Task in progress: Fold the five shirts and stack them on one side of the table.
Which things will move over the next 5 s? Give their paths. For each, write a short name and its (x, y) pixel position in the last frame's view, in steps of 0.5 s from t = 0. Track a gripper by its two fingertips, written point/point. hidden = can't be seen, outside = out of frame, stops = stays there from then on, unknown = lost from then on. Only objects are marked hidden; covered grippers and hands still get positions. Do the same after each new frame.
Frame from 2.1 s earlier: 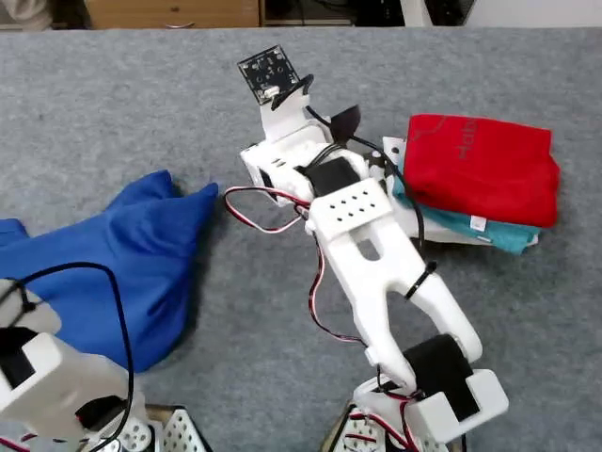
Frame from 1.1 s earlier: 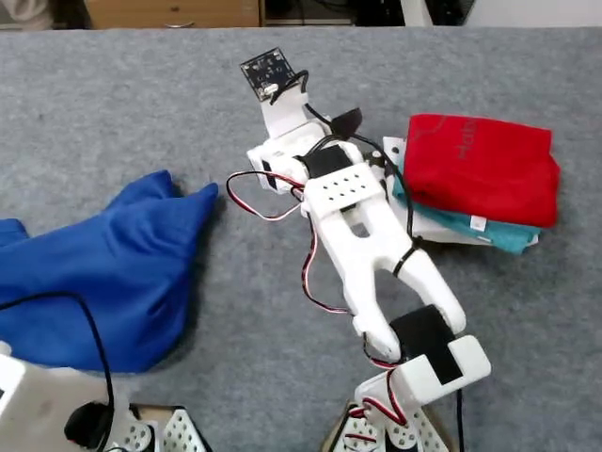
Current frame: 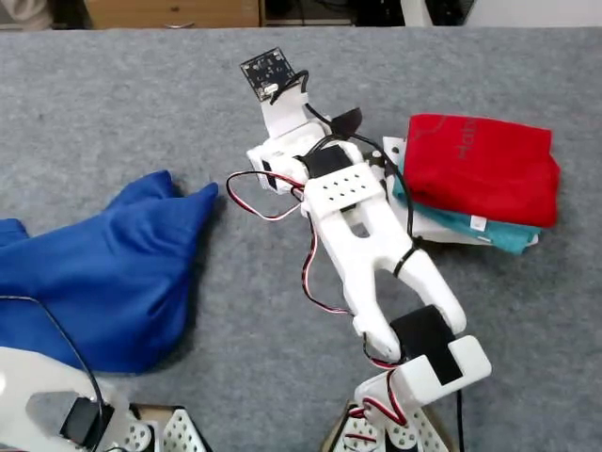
blue shirt: (105, 278) (105, 278) (103, 280) (66, 281) (21, 247) (47, 213) (101, 250) (103, 250) (103, 250) (103, 250) (102, 235)
left gripper: outside outside outside outside outside outside (170, 162)/(146, 165) (141, 176)/(92, 184) (132, 210)/(86, 219) (124, 245)/(80, 254) (47, 235)/(39, 239)
right gripper: (301, 156)/(359, 108) (301, 156)/(359, 108) (301, 156)/(359, 108) (306, 153)/(365, 105) (314, 147)/(374, 99) (327, 139)/(389, 94) (335, 135)/(399, 92) (332, 137)/(396, 94) (326, 141)/(388, 98) (320, 146)/(380, 103) (263, 165)/(310, 127)

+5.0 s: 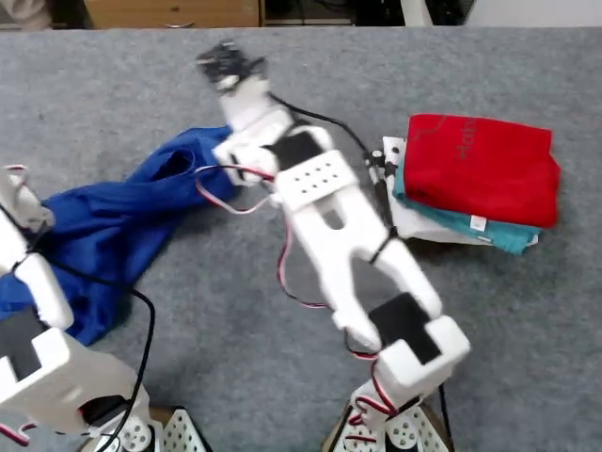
blue shirt: (102, 235) (102, 235) (102, 242) (150, 241) (209, 245) (222, 246) stops
left gripper: (47, 235)/(39, 239) (26, 247)/(19, 251) (50, 230)/(9, 250) (8, 239)/(0, 273) outside outside outside outside outside outside outside
right gripper: (263, 165)/(310, 127) (169, 217)/(193, 181) (191, 206)/(202, 190) (271, 171)/(277, 167) (346, 229)/(354, 226) (362, 247)/(400, 193) (273, 240)/(298, 202) (204, 230)/(217, 207) (215, 203)/(222, 194) (226, 183)/(233, 175) (207, 203)/(213, 195)

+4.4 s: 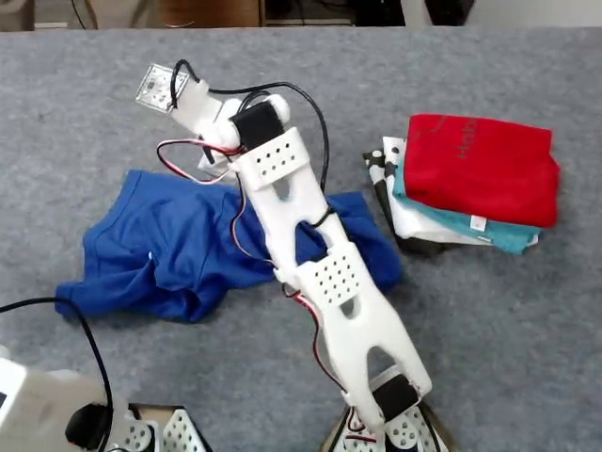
blue shirt: (226, 247) (226, 247) (227, 247) (228, 247) (229, 245) (229, 242) (237, 236) (241, 232) (243, 226) (241, 226) (239, 232)
left gripper: outside outside outside outside outside (83, 204)/(39, 237) (115, 204)/(73, 225) (136, 199)/(111, 207) (136, 195)/(127, 198) (129, 196)/(120, 200) (129, 196)/(120, 200)
right gripper: (230, 179)/(237, 171) (211, 199)/(217, 191) (191, 219)/(197, 210) (175, 234)/(182, 225) (177, 226)/(183, 218) (178, 218)/(184, 210) (203, 200)/(209, 193) (221, 191)/(228, 184) (256, 169)/(263, 163) (249, 169)/(273, 147) (213, 191)/(235, 168)

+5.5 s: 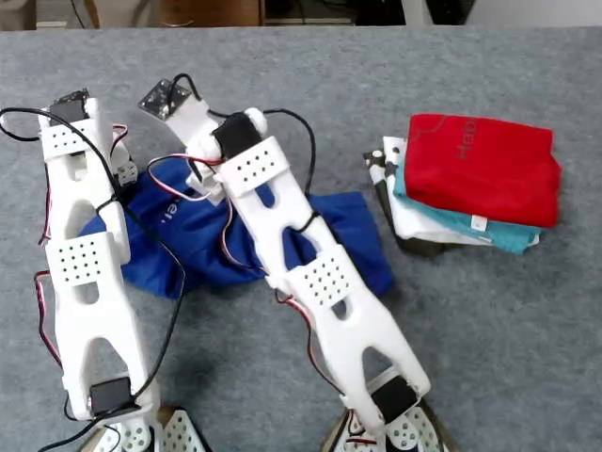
blue shirt: (239, 232) (241, 222) (241, 222) (241, 222) (241, 222) (241, 220) (242, 207) (218, 219) stops
left gripper: (129, 196)/(120, 200) (129, 196)/(120, 200) (129, 196)/(120, 200) (129, 196)/(120, 200) (129, 196)/(120, 200) (129, 196)/(120, 200) (100, 204)/(92, 209) outside outside (56, 313)/(24, 331) (60, 290)/(27, 315)
right gripper: (215, 195)/(226, 184) (233, 177)/(240, 170) (238, 173)/(253, 158) (233, 180)/(251, 162) (231, 189)/(242, 178) (232, 170)/(239, 164) (341, 108)/(351, 101) (388, 90)/(402, 81) (278, 141)/(306, 122) (248, 176)/(279, 156) (243, 182)/(260, 171)

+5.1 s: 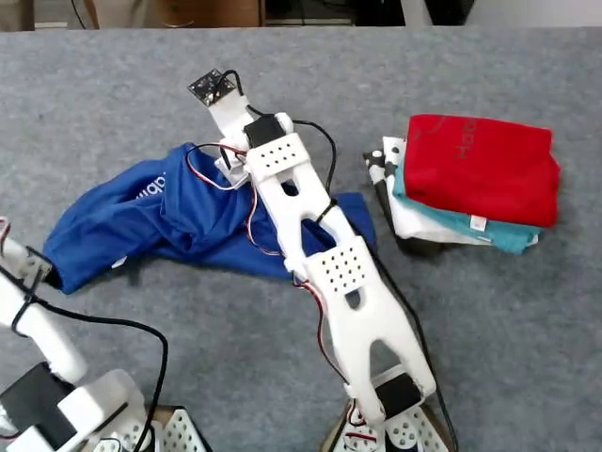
left gripper: (61, 284)/(28, 311) (92, 269)/(61, 282) (73, 233)/(58, 240) (60, 210)/(43, 223) (52, 215)/(34, 228) (43, 219)/(33, 229) (36, 200)/(20, 228) (51, 210)/(35, 231) (55, 217)/(41, 231) (58, 223)/(48, 232) (60, 222)/(49, 230)

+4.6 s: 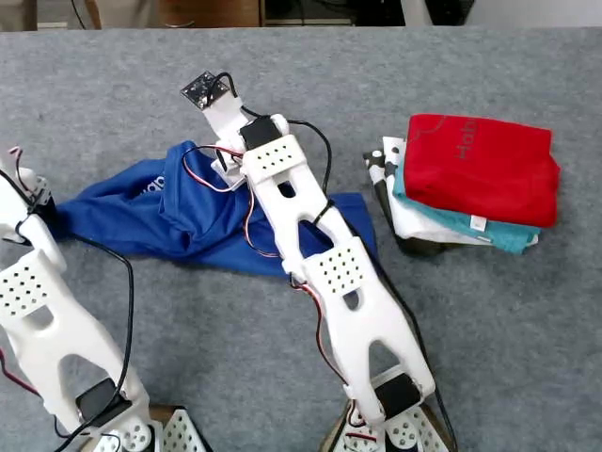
blue shirt: (215, 217) (215, 217) (215, 217) (193, 231) (165, 248) (136, 266) (134, 267) (134, 267) (134, 267) (148, 259) (169, 245)
left gripper: (58, 224)/(49, 232) (60, 221)/(49, 229) (53, 219)/(45, 225) outside outside outside (4, 303)/(0, 325) (12, 297)/(2, 320) (30, 309)/(9, 325) (33, 311)/(16, 325) (34, 315)/(23, 324)
right gripper: (240, 184)/(252, 175) (240, 184)/(252, 175) (240, 184)/(252, 175) (218, 193)/(233, 179) (191, 205)/(210, 184) (165, 217)/(186, 188) (186, 215)/(212, 188) (245, 168)/(275, 146) (179, 226)/(202, 201) (218, 211)/(228, 201) (275, 186)/(282, 182)

